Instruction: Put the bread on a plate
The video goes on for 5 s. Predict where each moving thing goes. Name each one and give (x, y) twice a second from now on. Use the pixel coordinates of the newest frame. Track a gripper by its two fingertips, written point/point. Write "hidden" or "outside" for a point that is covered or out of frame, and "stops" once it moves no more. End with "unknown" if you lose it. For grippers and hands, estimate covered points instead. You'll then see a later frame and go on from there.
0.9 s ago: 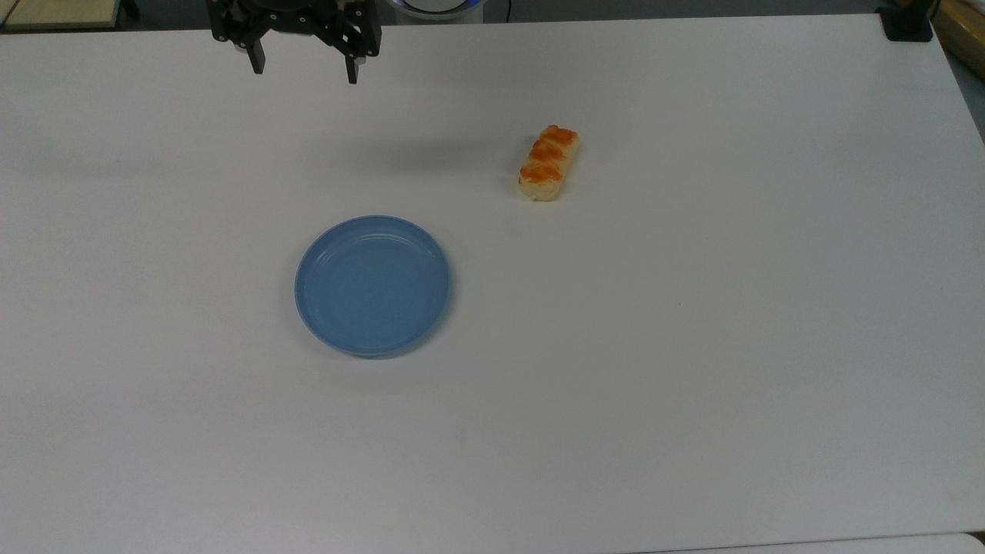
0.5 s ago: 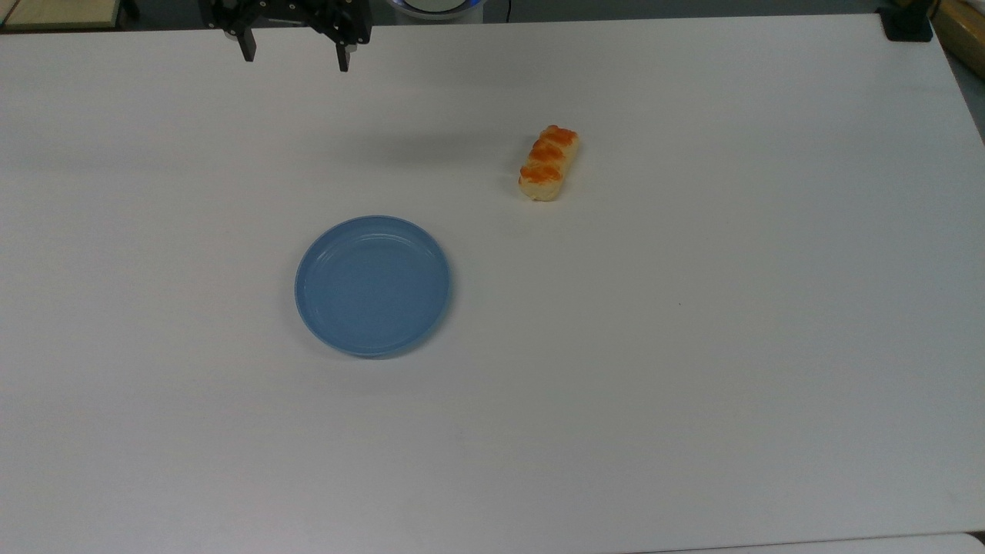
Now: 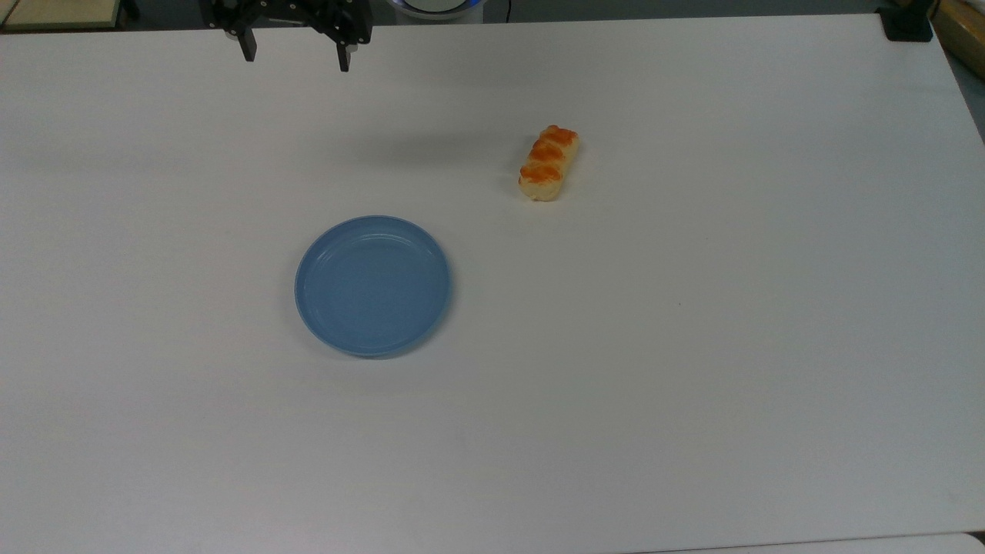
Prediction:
toasted bread roll: (549, 163) (549, 163) (549, 163) (549, 163) (549, 163) (547, 162) (545, 162) (545, 162) (544, 162) (539, 165) (503, 173)
black two-finger gripper: (249, 60)/(345, 71) (287, 71)/(381, 77) (422, 104)/(505, 112) (528, 154)/(602, 167) (545, 160)/(612, 176) (531, 159)/(597, 176) (527, 146)/(593, 163) (508, 145)/(572, 162) (509, 158)/(566, 174) (514, 160)/(560, 175) (484, 169)/(523, 183)

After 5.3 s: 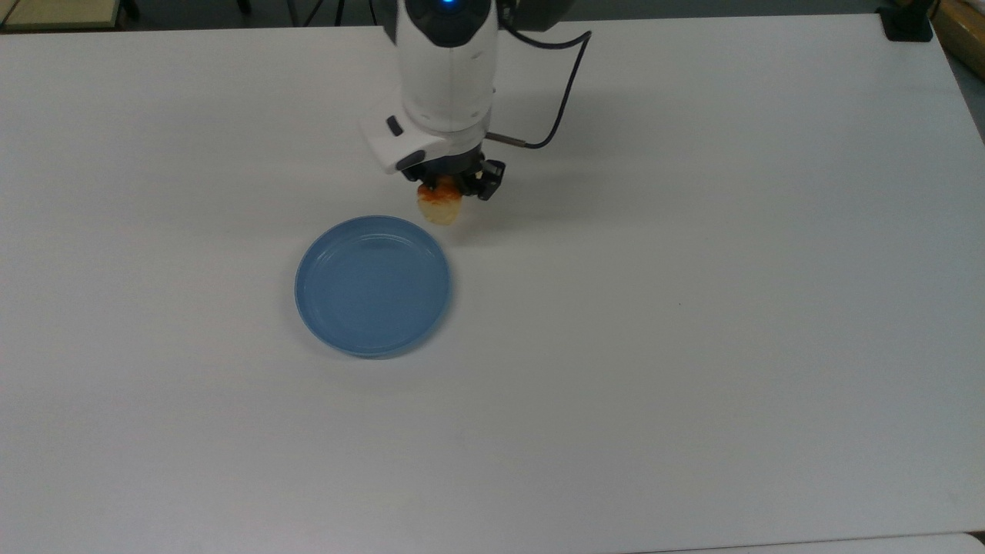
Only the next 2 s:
toasted bread roll: (457, 183) (393, 230) (372, 262) (366, 274) (366, 277)
black two-finger gripper: (437, 180)/(477, 194) (375, 225)/(413, 241) (355, 258)/(392, 275) (339, 263)/(385, 284) (312, 249)/(383, 279)

